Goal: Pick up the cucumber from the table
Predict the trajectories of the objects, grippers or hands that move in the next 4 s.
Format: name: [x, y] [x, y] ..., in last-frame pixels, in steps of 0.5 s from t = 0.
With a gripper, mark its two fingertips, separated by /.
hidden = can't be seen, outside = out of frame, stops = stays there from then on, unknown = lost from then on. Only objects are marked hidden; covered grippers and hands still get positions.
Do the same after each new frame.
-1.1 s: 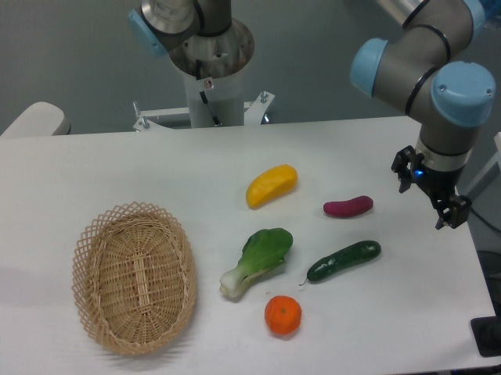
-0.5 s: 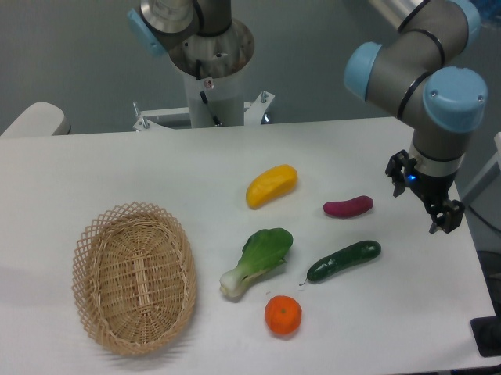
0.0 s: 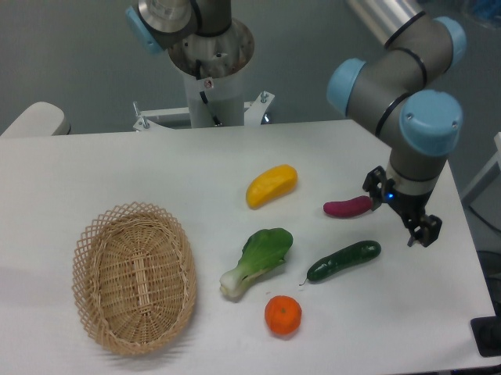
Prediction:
dark green cucumber: [344, 260] [344, 260] [344, 260] [344, 260] [344, 260] [350, 263] [344, 251] [338, 239] [333, 229]
gripper: [412, 240]/[378, 208] [387, 258]/[353, 226] [360, 269]/[327, 241] [360, 267]/[330, 238] [357, 271]/[332, 246] [350, 263]/[346, 259] [355, 255]/[351, 252] [336, 239]/[332, 236] [335, 233]/[331, 229]

